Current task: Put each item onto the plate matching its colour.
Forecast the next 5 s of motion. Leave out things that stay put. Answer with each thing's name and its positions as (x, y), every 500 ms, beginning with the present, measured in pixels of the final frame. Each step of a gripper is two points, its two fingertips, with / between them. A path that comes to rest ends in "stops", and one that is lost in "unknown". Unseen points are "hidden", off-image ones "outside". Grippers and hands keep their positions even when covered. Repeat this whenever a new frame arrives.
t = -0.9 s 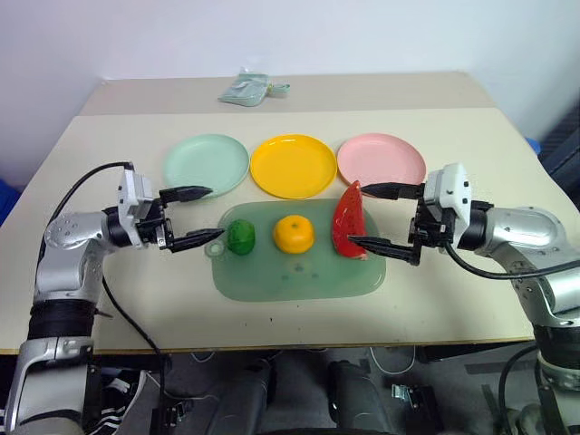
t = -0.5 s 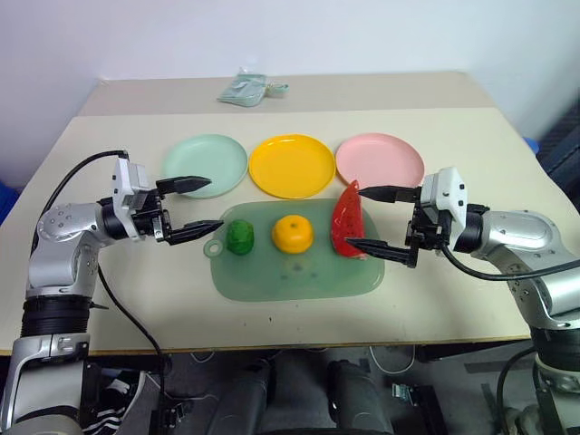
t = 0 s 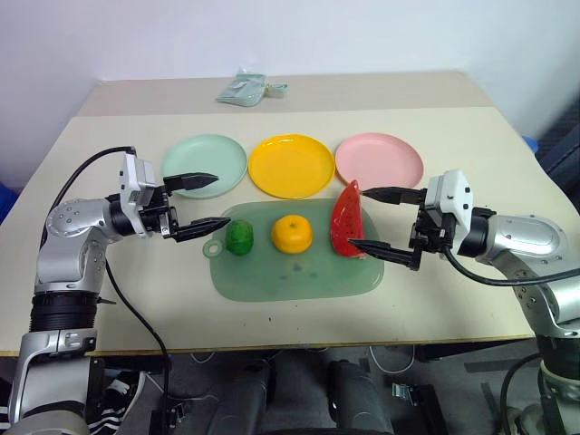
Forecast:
green lime: (240, 237) (240, 237) (237, 228) (223, 186) (210, 169) (211, 171) (217, 174) stops
orange: (293, 234) (293, 234) (293, 234) (293, 234) (293, 234) (293, 234) (293, 234) (297, 217) (290, 187) (282, 173) (282, 173)
left gripper: (219, 178)/(231, 219) (236, 198)/(245, 235) (242, 207)/(252, 239) (219, 169)/(241, 194) (205, 156)/(230, 168) (236, 154)/(253, 177) (288, 189)/(294, 226) (309, 199)/(314, 233) (294, 168)/(312, 185) (290, 138)/(313, 162) (255, 186)/(259, 225)
right gripper: (361, 193)/(346, 240) (359, 195)/(344, 242) (358, 194)/(342, 241) (353, 178)/(335, 221) (351, 169)/(331, 209) (355, 166)/(333, 204) (364, 165)/(341, 204) (368, 166)/(346, 204) (370, 165)/(348, 202) (373, 167)/(347, 201) (374, 187)/(345, 210)

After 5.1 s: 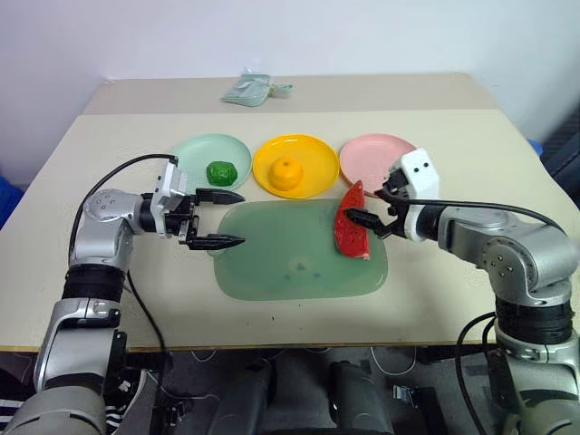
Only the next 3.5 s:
green lime: (218, 174) (216, 175) (216, 175) (216, 175) (216, 175) (216, 175) (212, 176) (207, 178)
red watermelon slice: (352, 223) (346, 223) (345, 220) (345, 218) (345, 218) (355, 202) (365, 165) (371, 156)
left gripper: (246, 199)/(246, 240) (247, 194)/(249, 237) (248, 191)/(251, 234) (248, 188)/(252, 231) (248, 188)/(251, 230) (247, 187)/(252, 230) (249, 185)/(254, 228) (251, 183)/(257, 226)
right gripper: (374, 192)/(344, 212) (362, 213)/(345, 225) (360, 200)/(345, 211) (357, 179)/(343, 189) (350, 195)/(331, 213) (356, 190)/(336, 210) (370, 157)/(353, 174) (373, 149)/(361, 164)

